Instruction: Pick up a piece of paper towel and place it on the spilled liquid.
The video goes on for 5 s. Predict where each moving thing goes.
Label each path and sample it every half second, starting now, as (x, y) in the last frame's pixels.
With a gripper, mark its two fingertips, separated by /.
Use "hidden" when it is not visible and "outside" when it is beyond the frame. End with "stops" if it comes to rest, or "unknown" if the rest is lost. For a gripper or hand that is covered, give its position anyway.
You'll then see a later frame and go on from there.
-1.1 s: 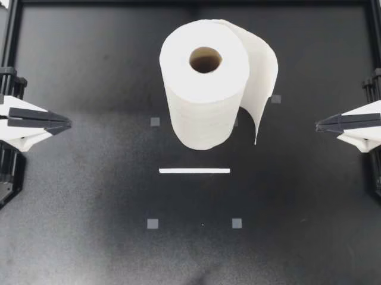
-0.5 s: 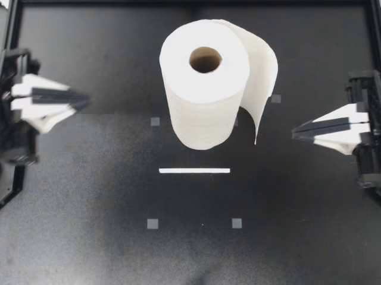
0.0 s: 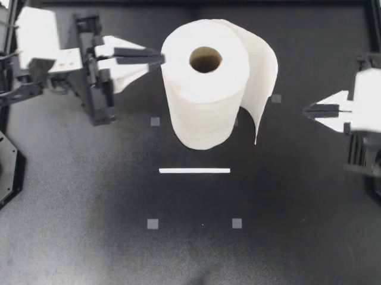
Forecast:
white paper towel sheet: (255, 77) (254, 76) (253, 75) (253, 75) (254, 76) (252, 76) (255, 86) (271, 104) (283, 125) (287, 137) (289, 91)
left gripper: (164, 56)/(164, 61) (175, 55)/(175, 59) (180, 55)/(180, 59) (183, 56)/(183, 59) (183, 56)/(183, 59) (183, 55)/(183, 59) (184, 56)/(184, 60) (185, 52)/(185, 56) (186, 49)/(186, 53) stops
right gripper: (303, 113)/(303, 109) (287, 120)/(298, 111) (265, 130)/(289, 115) (252, 124)/(283, 106) (251, 93)/(281, 79) (255, 81)/(269, 74) (262, 92)/(264, 89) (286, 115)/(288, 112) (305, 123)/(308, 120) (313, 111)/(314, 108) (311, 64)/(313, 61)

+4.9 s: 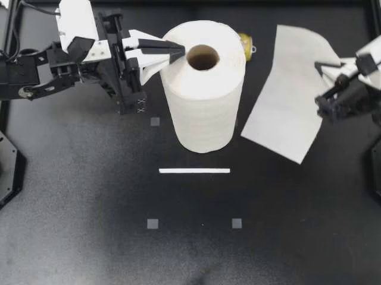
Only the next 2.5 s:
white paper towel sheet: (291, 92) (285, 88) (282, 62) (281, 66) (281, 69) (281, 73)
left gripper: (185, 49)/(185, 53) (187, 47)/(187, 51) (186, 48)/(186, 52) (183, 46)/(183, 50) (181, 44)/(181, 49) (178, 43)/(179, 48)
right gripper: (314, 65)/(316, 62) (299, 59)/(301, 56) (288, 37)/(291, 34) (282, 28)/(284, 25) (276, 19)/(278, 15) (270, 11)/(271, 6)

